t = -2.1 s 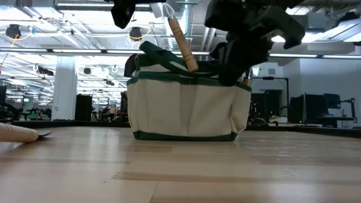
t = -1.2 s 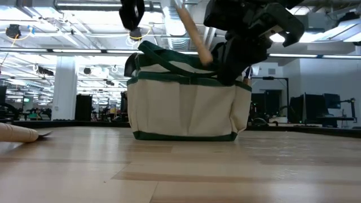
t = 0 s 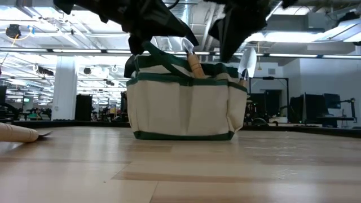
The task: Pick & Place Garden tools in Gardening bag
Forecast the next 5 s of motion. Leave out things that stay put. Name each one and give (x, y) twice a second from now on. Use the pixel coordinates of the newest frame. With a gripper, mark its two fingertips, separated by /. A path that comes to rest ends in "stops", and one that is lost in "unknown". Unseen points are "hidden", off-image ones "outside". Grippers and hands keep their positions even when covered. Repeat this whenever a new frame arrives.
wide trowel with wooden handle: (192, 56) (189, 71) (192, 75) (195, 79) (196, 78) stops
pointed steel trowel: (133, 87) (134, 89) (135, 89) (136, 89) (136, 89) (136, 89) (136, 89) (136, 89) (136, 89) (138, 88) (142, 82)
robot's left gripper: (186, 33)/(186, 33) (184, 49)/(184, 49) (191, 59)/(191, 59) (191, 54)/(193, 49) (191, 11)/outside (156, 16)/(157, 14) (143, 51)/(143, 51) (139, 74)/(139, 74) (139, 77)/(139, 77) (145, 94)/(145, 94) (149, 88)/(149, 88)
robot's right gripper: (222, 61)/(222, 61) (221, 14)/(221, 14) outside outside outside (233, 4)/(233, 4) (235, 59)/(235, 59) (234, 88)/(234, 88) (213, 100)/(213, 100) (225, 109)/(225, 109) (224, 108)/(224, 108)

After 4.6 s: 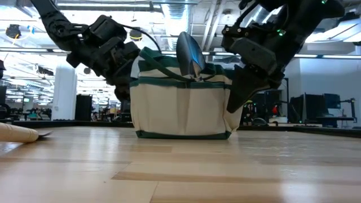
beige and green gardening bag: (186, 98) (181, 96) (177, 95) (178, 95) (178, 95) (178, 95) (178, 95) (183, 96) (178, 98) stops
pointed steel trowel: (138, 87) (143, 80) (147, 74) (150, 74) (147, 75) (147, 75) (147, 75) (168, 72) (191, 71) (194, 73) (194, 73)
robot's left gripper: (150, 91)/(150, 91) (148, 86)/(148, 86) (144, 81)/(144, 81) (147, 88)/(147, 88) (130, 86)/(130, 86) (137, 94)/(137, 94) (143, 101)/(143, 101) (158, 97)/(158, 97) (163, 84)/(163, 84) (164, 56)/(164, 56) (142, 58)/(142, 58)
robot's right gripper: (227, 110)/(227, 110) (222, 108)/(222, 108) (212, 108)/(212, 108) (225, 89)/(225, 89) (227, 64)/(227, 64) (210, 83)/(210, 83) (205, 103)/(205, 103) (208, 109)/(208, 109) (206, 109)/(206, 109) (225, 103)/(225, 103) (234, 73)/(234, 73)

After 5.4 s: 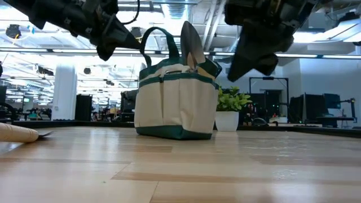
narrow shiny trowel: (146, 90) hidden hidden hidden hidden hidden hidden (130, 88) stops
pointed steel trowel: (193, 73) (193, 73) (190, 74) (194, 77) (198, 80) (202, 83) (206, 84) (209, 84) stops
robot's left gripper: (141, 45)/(141, 45) (133, 50)/(133, 50) (142, 69)/(142, 69) (148, 70)/(148, 70) (145, 71)/(145, 71) (143, 64)/(143, 64) (148, 48)/(148, 48) (128, 21)/(128, 21) (76, 31)/(76, 31) (41, 55)/(41, 54) (34, 83)/(34, 83)
robot's right gripper: (228, 78)/(228, 78) (203, 85)/(203, 85) (191, 74)/(191, 74) (177, 106)/(177, 106) (190, 108)/(190, 108) (208, 102)/(208, 102) (213, 106)/(213, 106) (234, 63)/(234, 63) (263, 40)/(263, 40) (254, 60)/(254, 60) (250, 63)/(250, 63)

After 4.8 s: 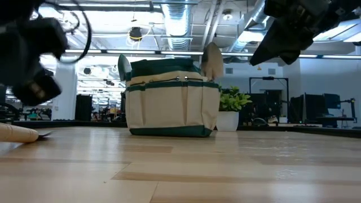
slim trowel with wooden handle: (21, 134) (21, 134) (21, 134) (21, 134) (21, 134) (21, 134) (29, 130) (49, 120) (69, 110) (109, 79) (124, 47)
robot's left gripper: (18, 83)/(18, 83) (42, 61)/(42, 61) (47, 53)/(47, 53) (20, 84)/(20, 84) (33, 103)/(15, 103) (39, 114)/outside (42, 131)/(4, 138) (36, 145)/(12, 151) (45, 142)/(36, 143) (118, 83)/(115, 82) (137, 49)/(135, 47)
robot's right gripper: (250, 61)/(250, 61) (250, 63)/(250, 63) (249, 62)/(249, 62) (248, 62)/(248, 62) (248, 62)/(248, 62) (248, 62)/(248, 62) (248, 62)/(248, 62) (247, 61)/(247, 61) (247, 59)/(247, 59) (244, 50)/(244, 50) (210, 21)/(210, 21)

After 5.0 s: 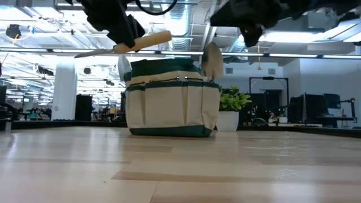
slim trowel with wooden handle: (124, 47) (122, 46) (123, 46) (123, 46) (124, 47) (129, 44) (129, 43) (126, 36) (131, 36) (148, 25) (162, 17)
robot's left gripper: (137, 49)/(135, 47) (137, 48)/(135, 46) (137, 49)/(135, 46) (138, 49)/(136, 46) (141, 48)/(139, 46) (144, 45)/(142, 43) (145, 44)/(143, 42) (146, 40)/(143, 36) outside (126, 12)/(125, 11) (121, 13)/(121, 8)
robot's right gripper: (210, 21)/(210, 21) (171, 26)/(175, 35) (161, 29)/(166, 37) (161, 32)/(163, 36) (163, 34)/(164, 37) (161, 31)/(165, 43) (162, 35)/(164, 39) (162, 35)/(163, 38) (164, 36)/(165, 39) (176, 29)/(178, 29) (191, 22)/(194, 21)

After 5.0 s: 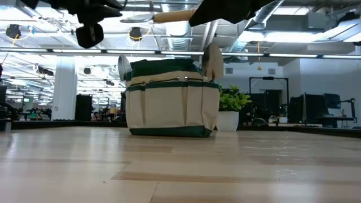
slim trowel with wooden handle: (162, 17) (164, 17) (163, 11) (162, 8) (163, 8) (164, 6) hidden (153, 2) (154, 20) (148, 38) (146, 63)
robot's left gripper: (121, 13)/(121, 8) (126, 18)/(125, 2) (127, 16)/outside (134, 16)/outside (131, 17)/outside (131, 9)/(130, 5) (130, 1)/(130, 1) outside (124, 17)/(124, 17) (122, 21)/(122, 21) (126, 42)/(126, 42)
robot's right gripper: (191, 22)/(194, 21) (194, 20)/(196, 19) (197, 9)/(199, 9) (196, 11)/(198, 10) (197, 11)/(199, 11) (197, 11)/(199, 11) (197, 11)/(201, 11) (214, 7)/(220, 7) (246, 29)/(246, 29) (251, 40)/(251, 40) (251, 39)/(251, 39)

